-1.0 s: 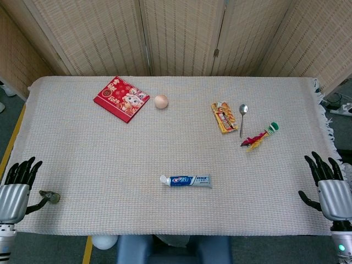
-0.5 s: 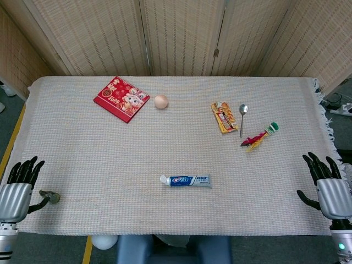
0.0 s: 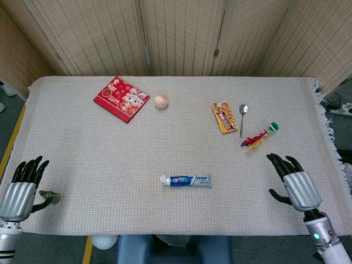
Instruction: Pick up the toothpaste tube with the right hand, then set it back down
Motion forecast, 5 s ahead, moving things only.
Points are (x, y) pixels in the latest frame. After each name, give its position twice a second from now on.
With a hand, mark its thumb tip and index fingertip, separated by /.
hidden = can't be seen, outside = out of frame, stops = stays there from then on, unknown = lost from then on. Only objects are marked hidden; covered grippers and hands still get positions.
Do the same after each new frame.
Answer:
blue and white toothpaste tube: (186, 181) (186, 181) (186, 181) (186, 180) (185, 181) (183, 179) (183, 169) (186, 160) stops
left hand: (53, 197)/(48, 161) (55, 199)/(51, 162) (54, 200)/(51, 163) (52, 199)/(48, 163) (53, 199)/(50, 162) (67, 195)/(69, 161) (106, 186)/(119, 162) (138, 185)/(156, 169) (149, 182)/(168, 166) (150, 179)/(169, 162) (147, 176)/(163, 159)
right hand: (269, 190)/(267, 156) (218, 191)/(203, 161) (195, 191)/(180, 171) (190, 187)/(179, 172) (185, 187)/(176, 174) (183, 184)/(173, 173) (183, 174)/(172, 163) (183, 165)/(172, 153) stops

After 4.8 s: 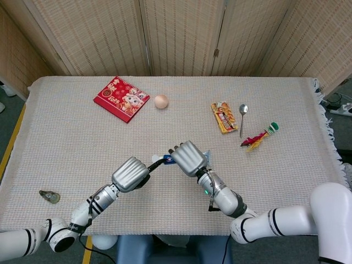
blue and white toothpaste tube: (183, 159) (185, 159) (183, 160) (178, 167) (163, 175) (147, 179) (144, 180) (146, 181) (148, 182) (176, 174) (186, 176)
left hand: (149, 176)/(166, 160) (143, 175)/(159, 159) (140, 174)/(153, 163) (136, 171)/(141, 148) (133, 166)/(139, 134) (136, 165)/(147, 132) (140, 169)/(149, 131) (144, 170)/(152, 132) (146, 171)/(154, 135) (137, 167)/(141, 133) (130, 164)/(129, 131)
right hand: (180, 164)/(169, 151) (182, 164)/(173, 151) (180, 166)/(171, 153) (176, 172)/(169, 160) (162, 179)/(156, 168) (147, 184)/(141, 171) (144, 184)/(138, 170) (142, 184)/(137, 169) (142, 183)/(137, 168) (172, 178)/(166, 168) (188, 174)/(174, 155)

